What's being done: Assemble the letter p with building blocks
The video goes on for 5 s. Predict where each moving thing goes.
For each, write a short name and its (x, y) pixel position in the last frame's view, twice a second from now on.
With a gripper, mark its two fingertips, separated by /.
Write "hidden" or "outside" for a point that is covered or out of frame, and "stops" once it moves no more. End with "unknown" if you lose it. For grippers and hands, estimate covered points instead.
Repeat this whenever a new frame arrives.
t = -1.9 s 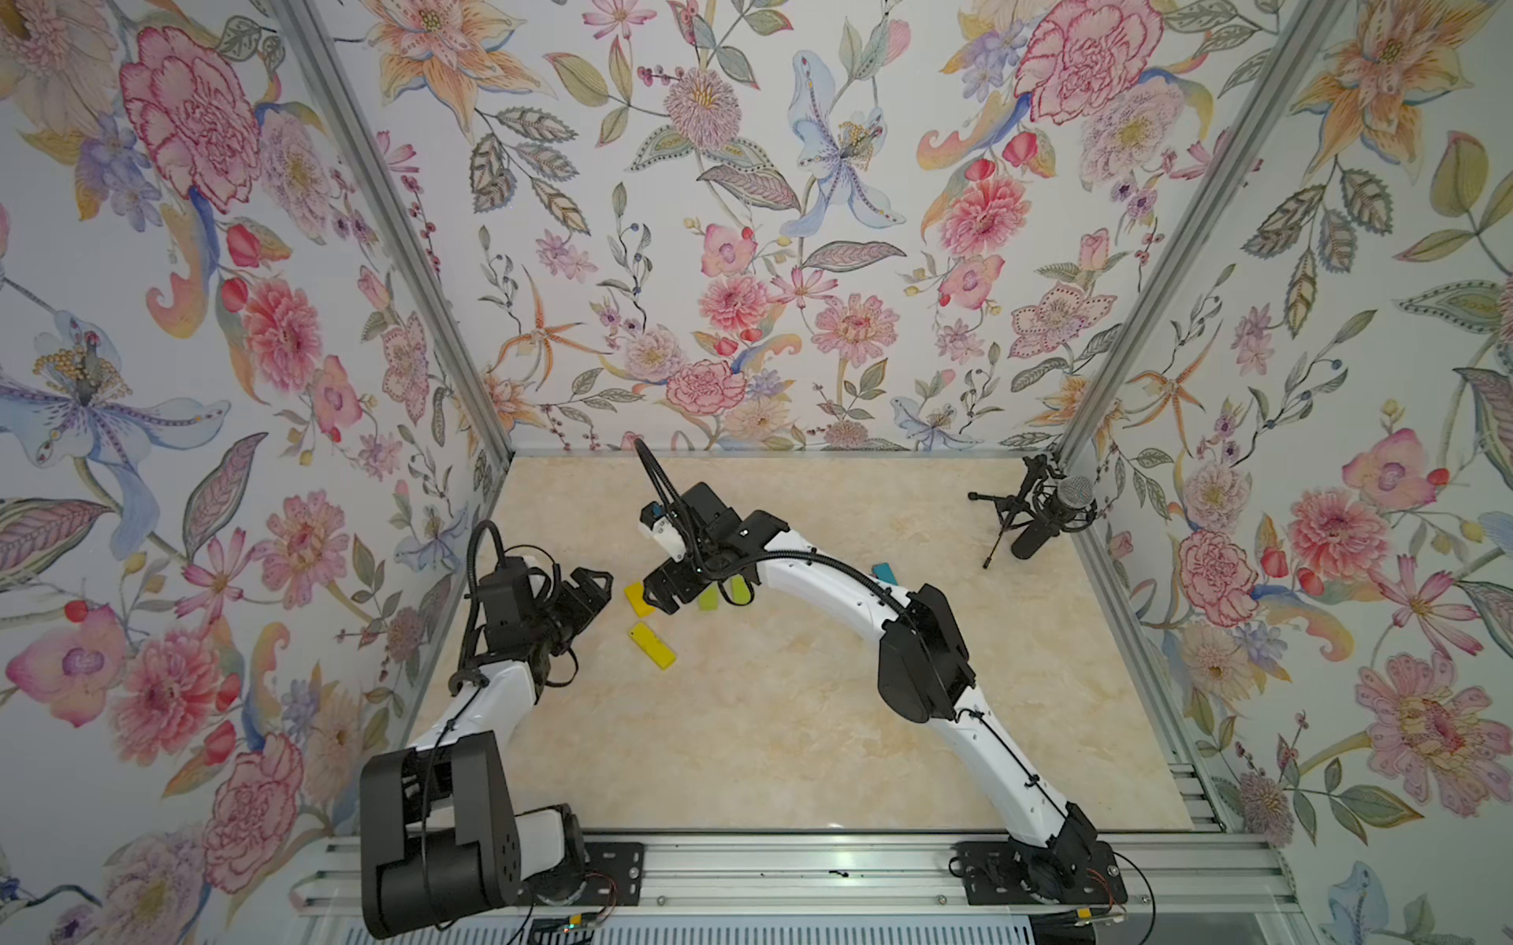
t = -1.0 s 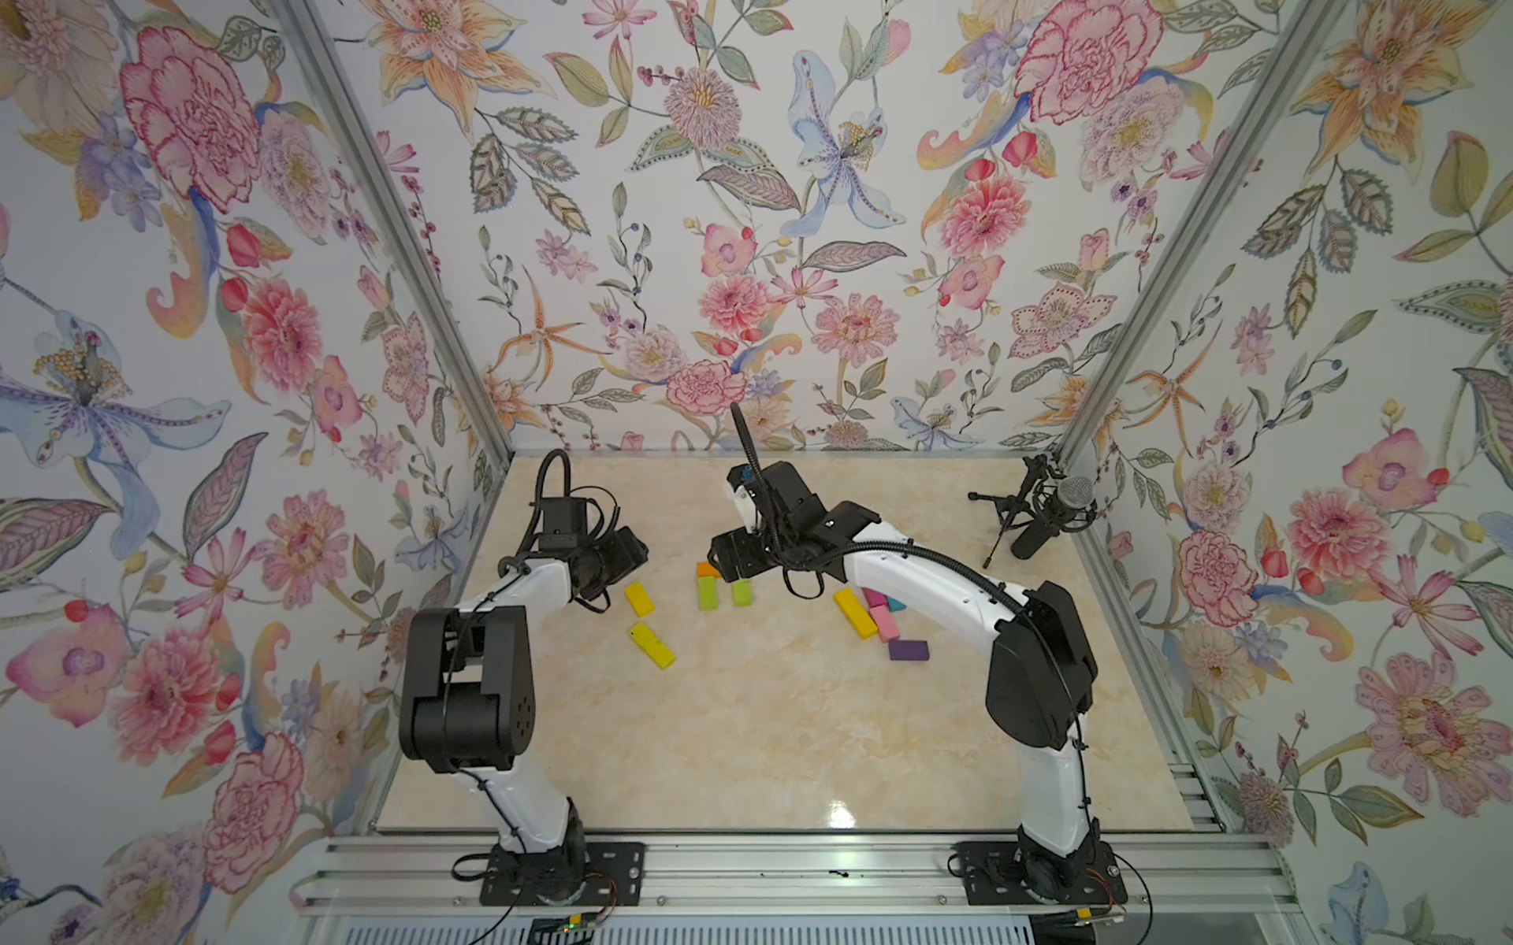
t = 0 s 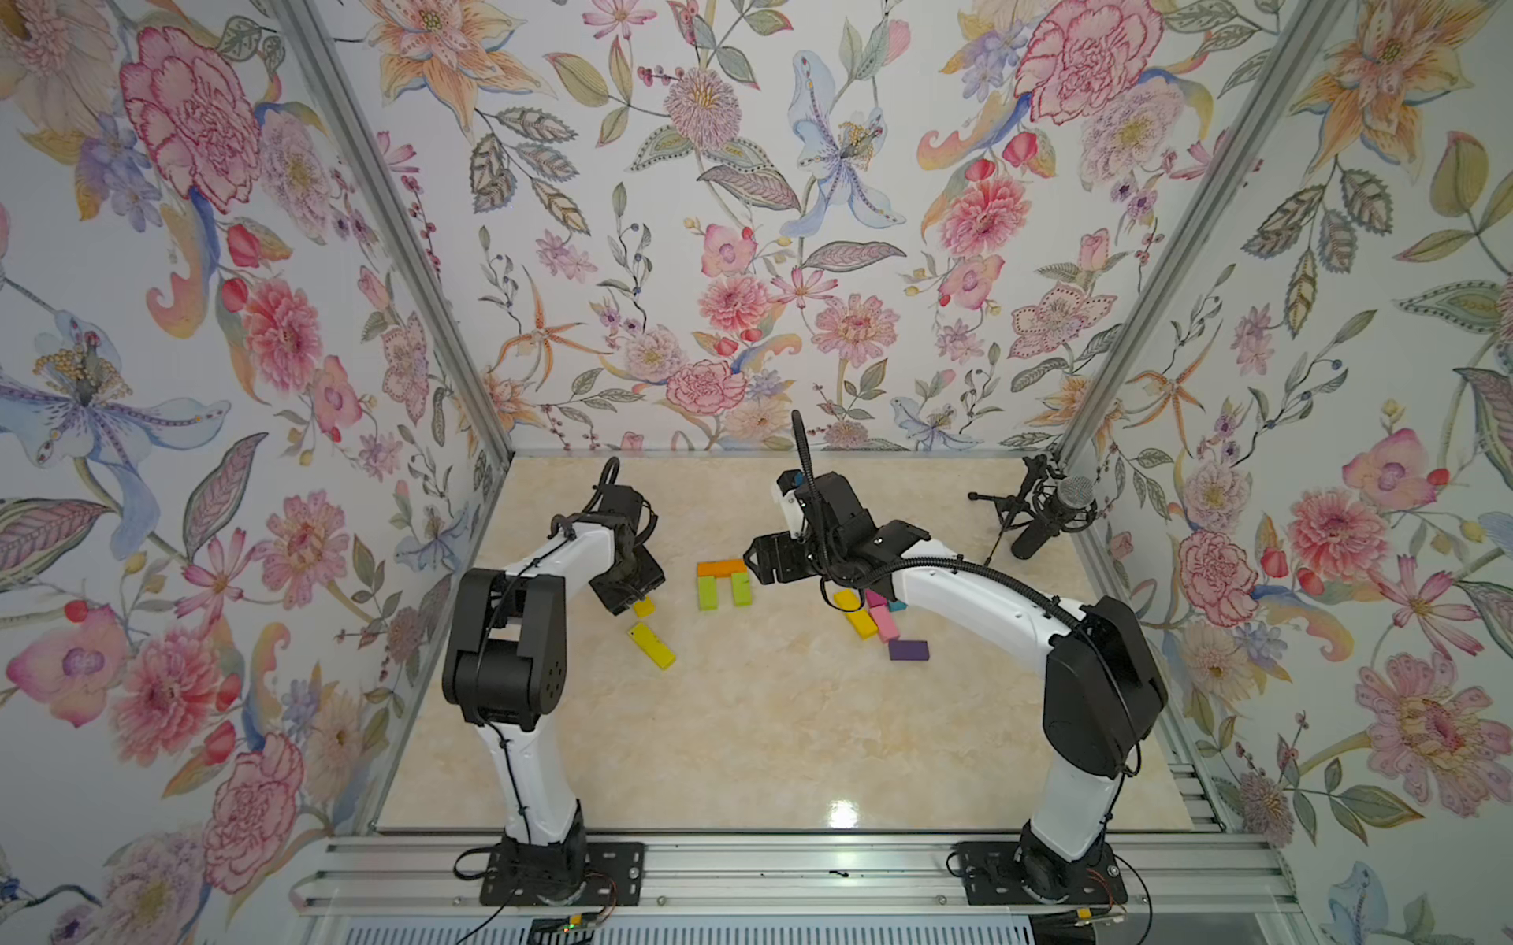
short yellow block: (638, 600) (638, 600) (638, 600) (636, 595) hidden hidden hidden hidden hidden hidden (749, 633)
robot's left gripper: (628, 605)/(652, 587) (632, 608)/(647, 596) (632, 605)/(646, 595) (638, 590)/(653, 581) (697, 579)/(714, 575) (741, 599)/(757, 603) (750, 602)/(763, 613) (756, 612)/(766, 625) (747, 621)/(758, 633) (735, 606)/(763, 640) (704, 575)/(743, 594)
robot's right gripper: (747, 558)/(791, 548) (750, 564)/(795, 555) (754, 564)/(798, 556) (757, 563)/(801, 555) (800, 561)/(845, 558) (828, 558)/(875, 559) (830, 559)/(876, 560) (845, 566)/(893, 569) (850, 567)/(898, 572) (846, 576)/(895, 580) (823, 588)/(867, 590)

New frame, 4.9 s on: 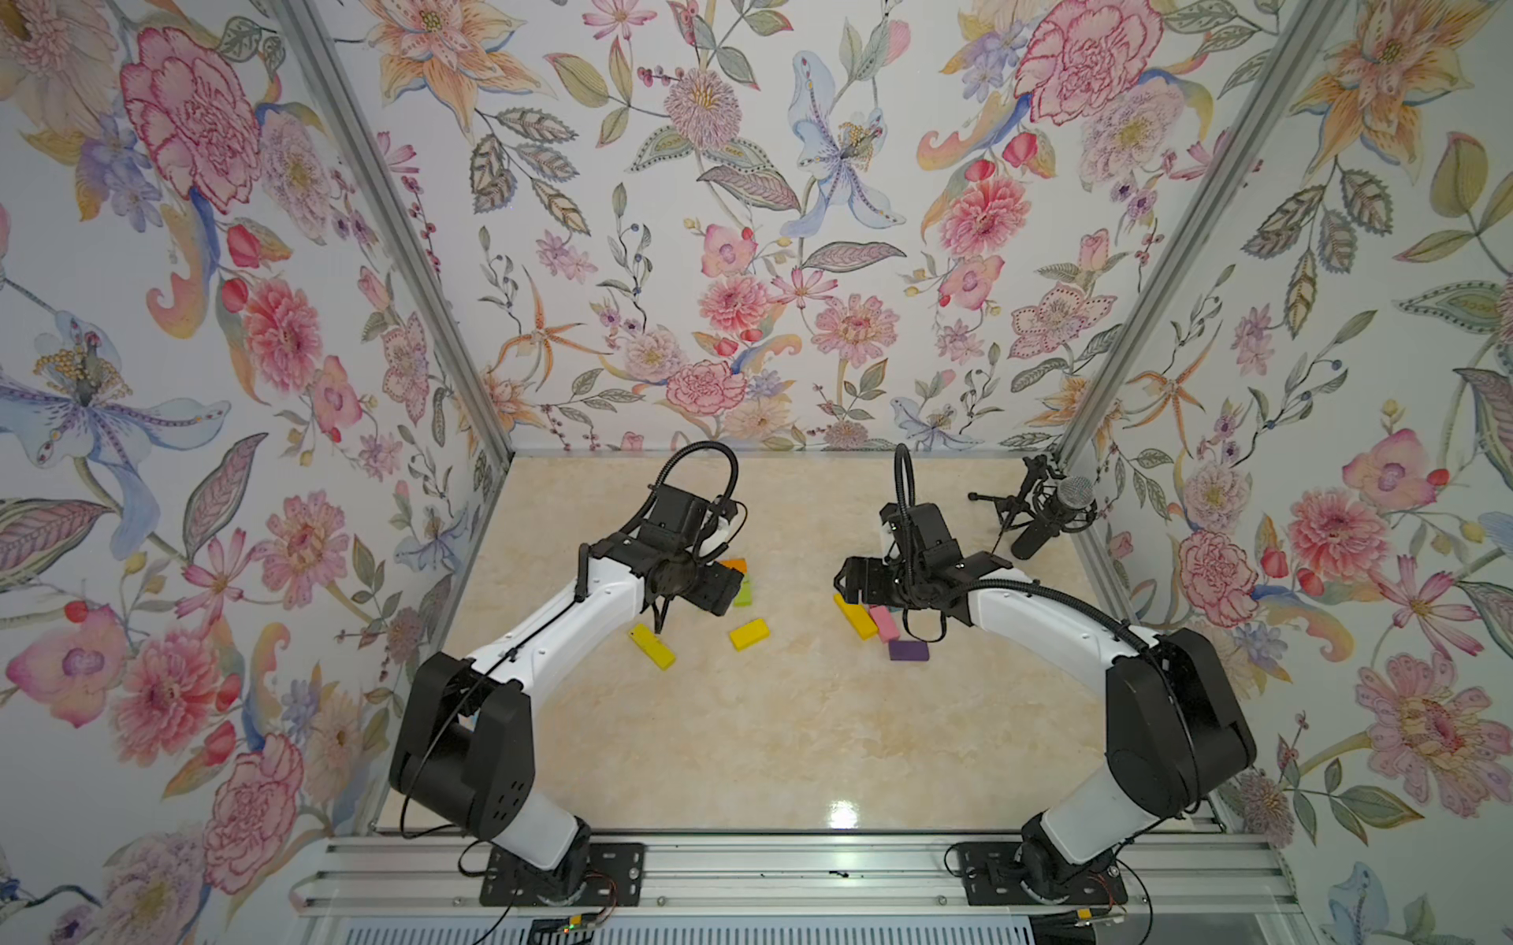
robot's left gripper: (697, 568)/(738, 591) (710, 618)/(728, 623) (726, 629)/(728, 630) (723, 642)/(724, 643) (724, 655)/(725, 655) (725, 653)/(726, 653) (728, 645)/(730, 645) (719, 634)/(721, 634) (718, 625)/(719, 625) stops
robot's right gripper: (836, 583)/(882, 586) (796, 596)/(827, 597) (808, 600)/(809, 600) (787, 606)/(789, 606) (768, 621)/(770, 621) stops

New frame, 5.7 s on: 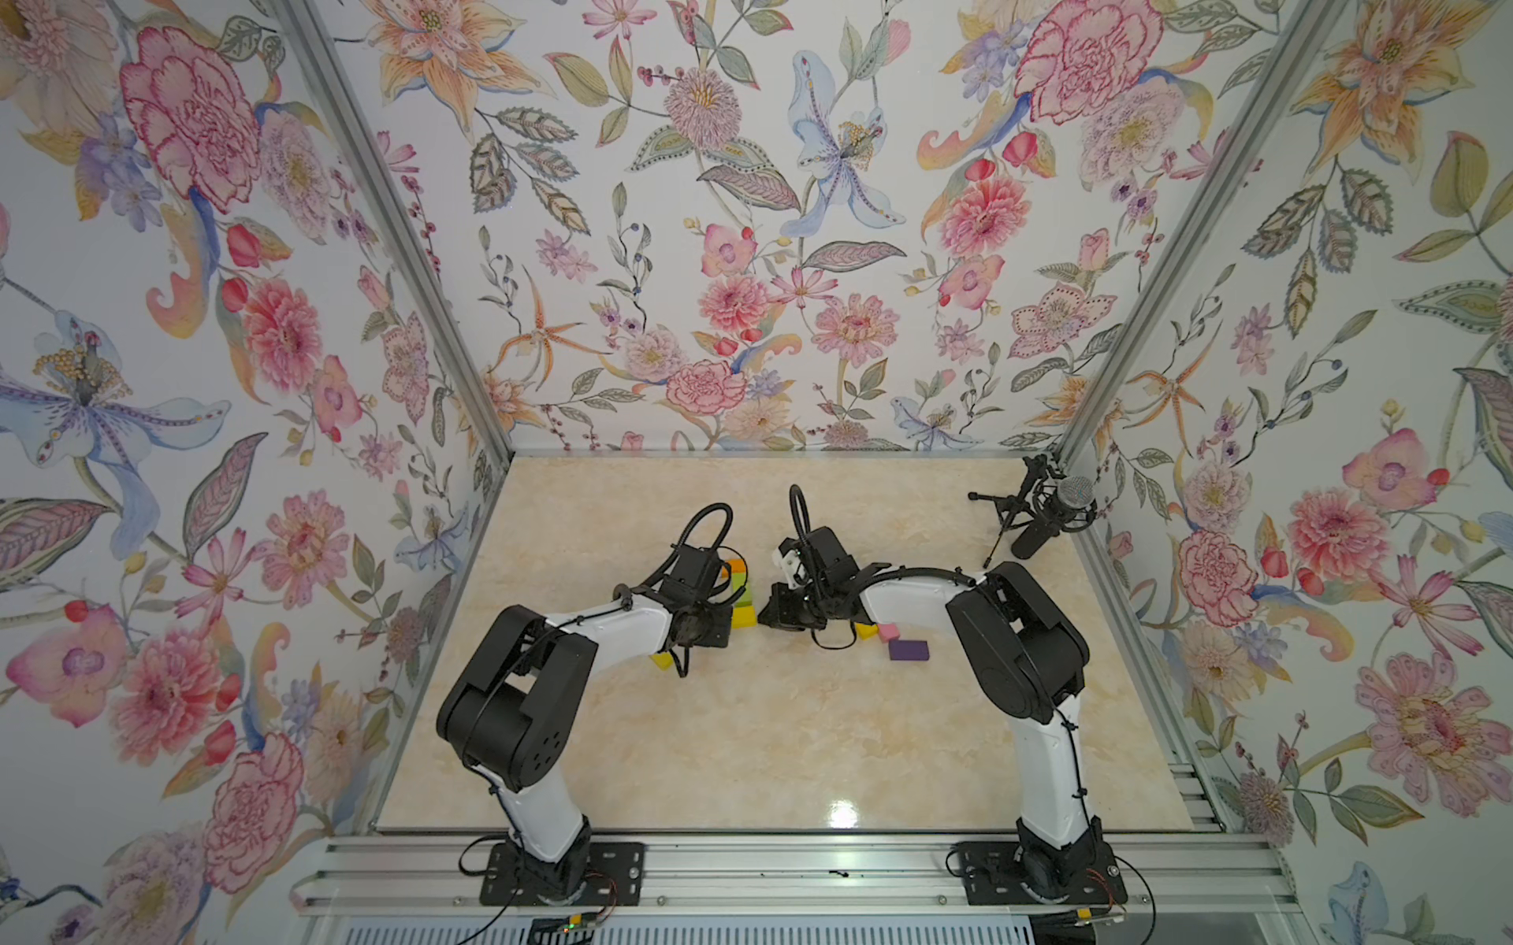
robot's left gripper: (714, 626)/(715, 626) (715, 627)/(716, 627) (715, 624)/(716, 625) (716, 623)/(717, 623) (711, 620)/(713, 621) (687, 589)/(688, 589) (653, 589)/(654, 589) (651, 594)/(652, 594) (651, 594)/(652, 594) (651, 594)/(652, 594) (658, 629)/(659, 629)

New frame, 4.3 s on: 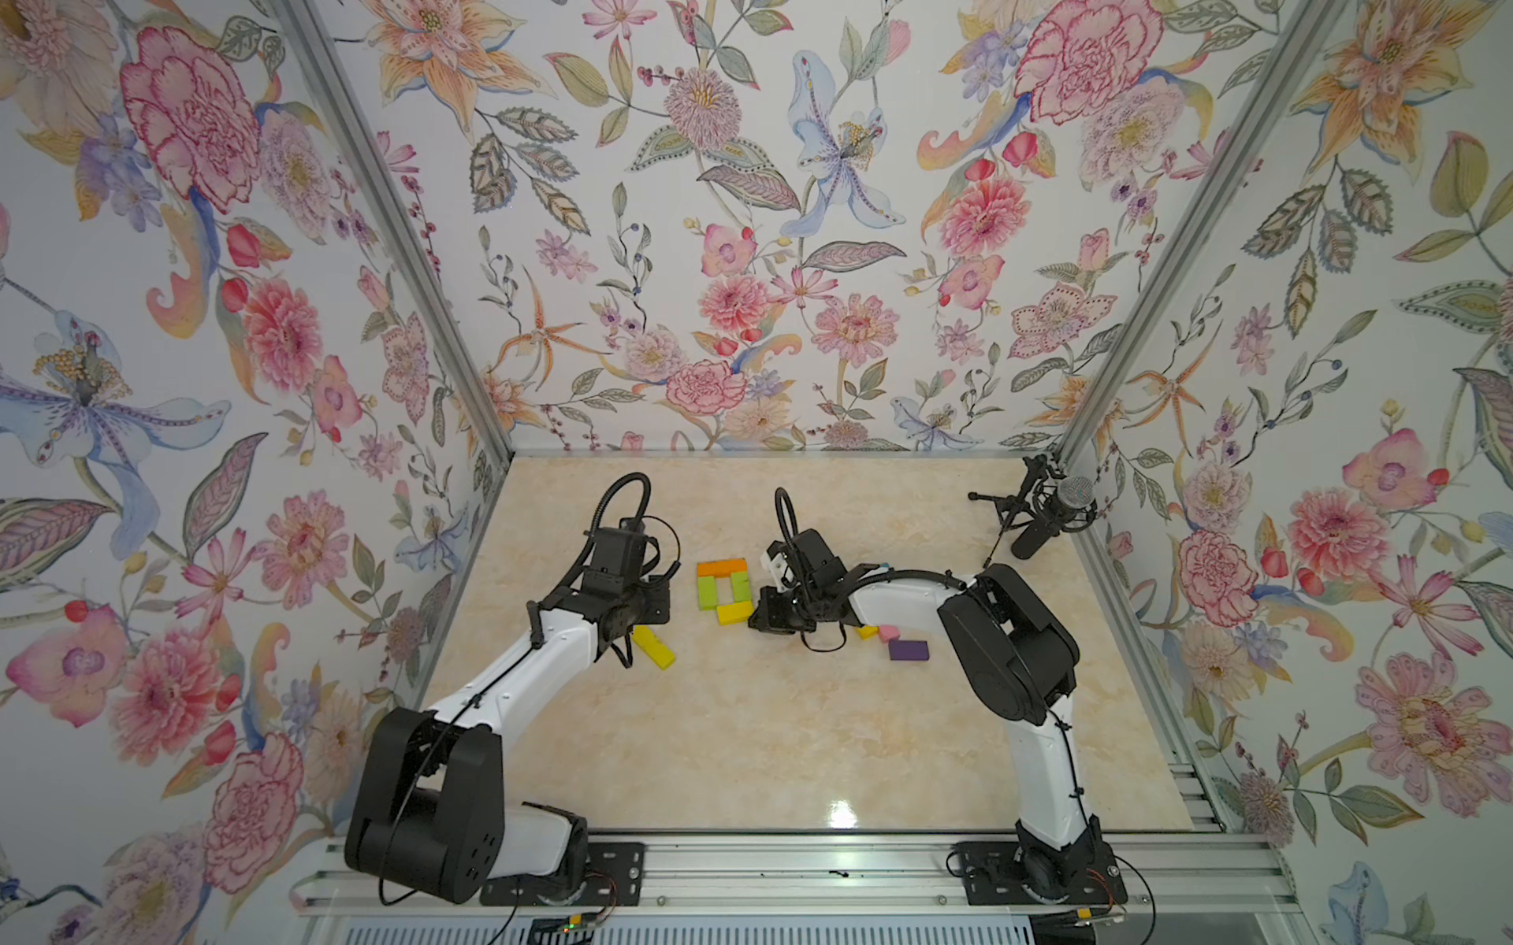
long yellow block: (653, 645) (653, 645) (653, 645) (653, 645) (653, 645) (657, 645) (676, 643) (684, 648) (693, 649) (701, 652) (706, 650)
robot's left gripper: (651, 594)/(652, 594) (658, 603)/(659, 603) (647, 632)/(648, 632) (624, 643)/(624, 642) (621, 656)/(622, 655) (635, 642)/(636, 641) (662, 641)/(663, 640) (670, 653)/(670, 652) (681, 655)/(682, 655) (690, 655)/(691, 654) (695, 652)/(696, 652)
robot's right gripper: (750, 623)/(751, 623) (749, 631)/(750, 631) (699, 602)/(700, 602) (681, 633)/(682, 633) (676, 641)/(677, 641) (672, 648)/(673, 648) (684, 657)/(685, 657) (695, 658)/(696, 658) (706, 660)/(707, 660) (716, 658)/(717, 658) (721, 656)/(722, 656)

